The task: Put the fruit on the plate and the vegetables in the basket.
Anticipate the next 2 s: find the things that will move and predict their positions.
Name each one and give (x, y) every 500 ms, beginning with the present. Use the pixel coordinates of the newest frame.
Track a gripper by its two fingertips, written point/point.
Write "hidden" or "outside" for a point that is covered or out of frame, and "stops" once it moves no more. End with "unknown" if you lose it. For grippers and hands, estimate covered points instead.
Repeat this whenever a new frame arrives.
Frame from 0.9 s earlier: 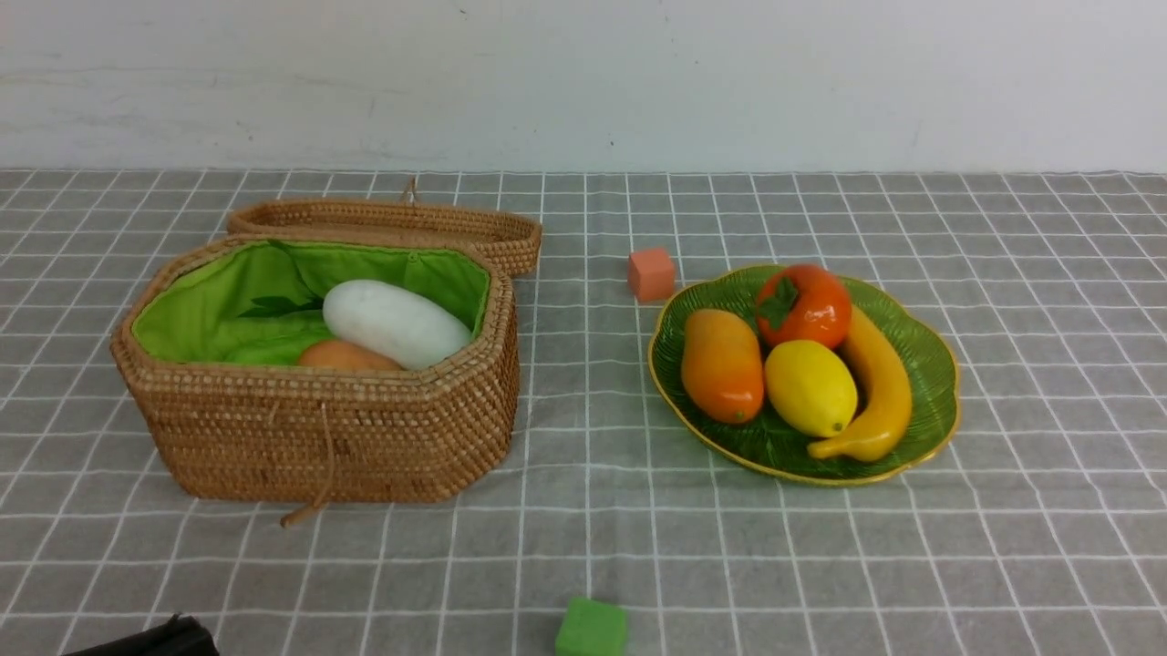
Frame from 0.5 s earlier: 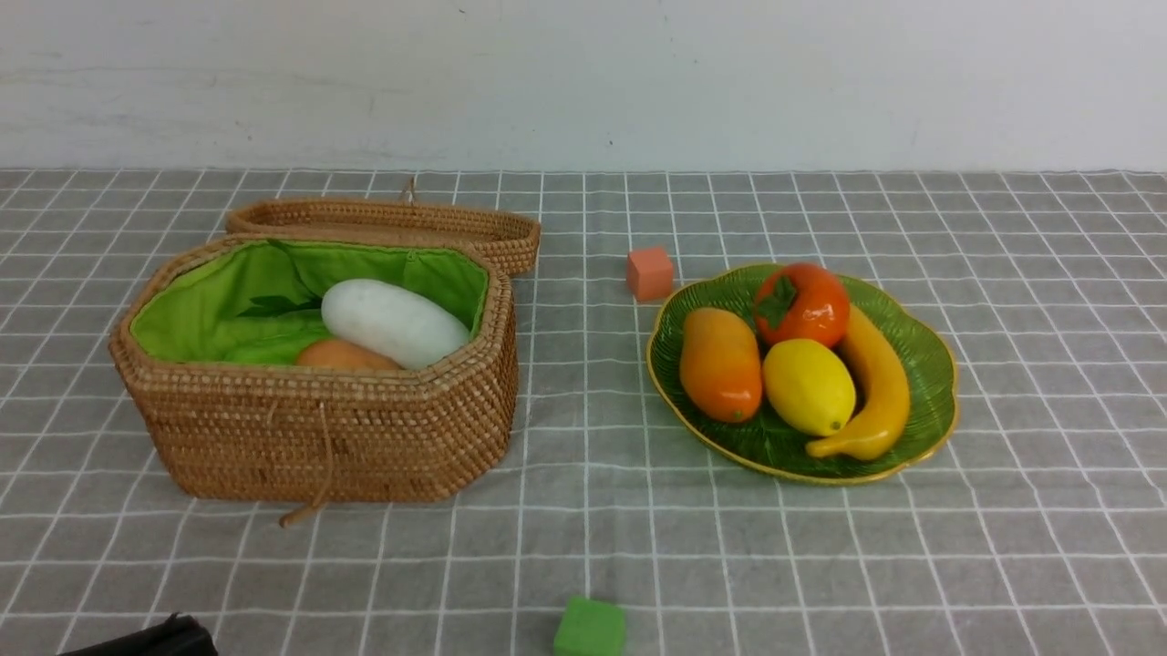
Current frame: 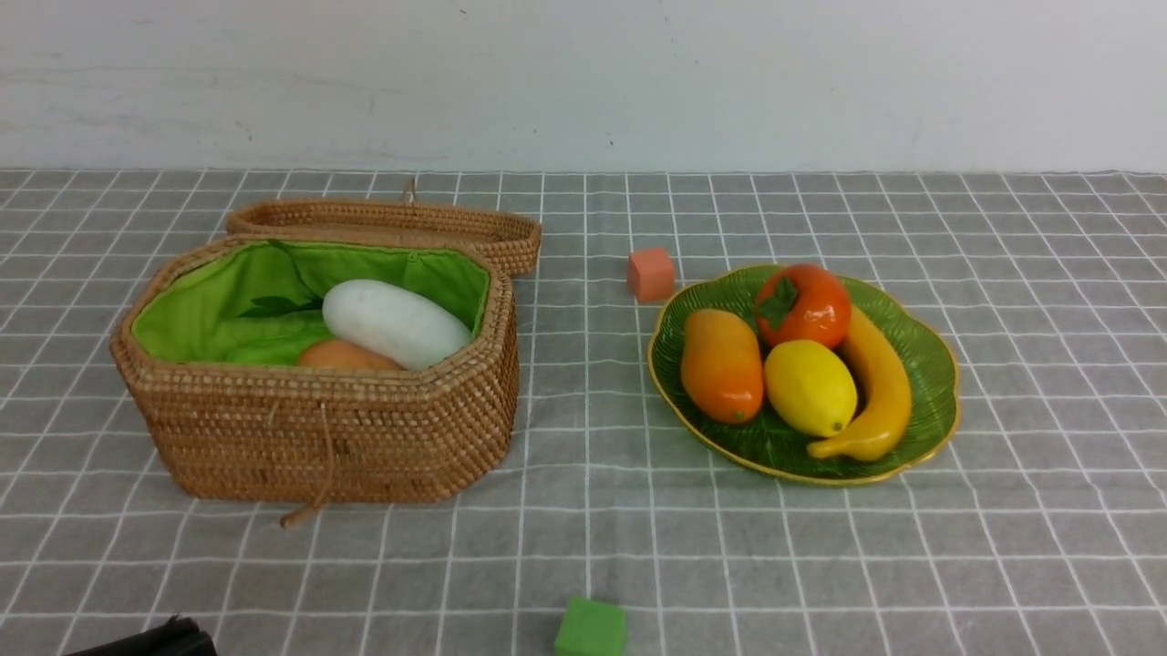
robot's left gripper: (199, 650)/outside (199, 654)/outside (3, 575)/(7, 575) outside outside

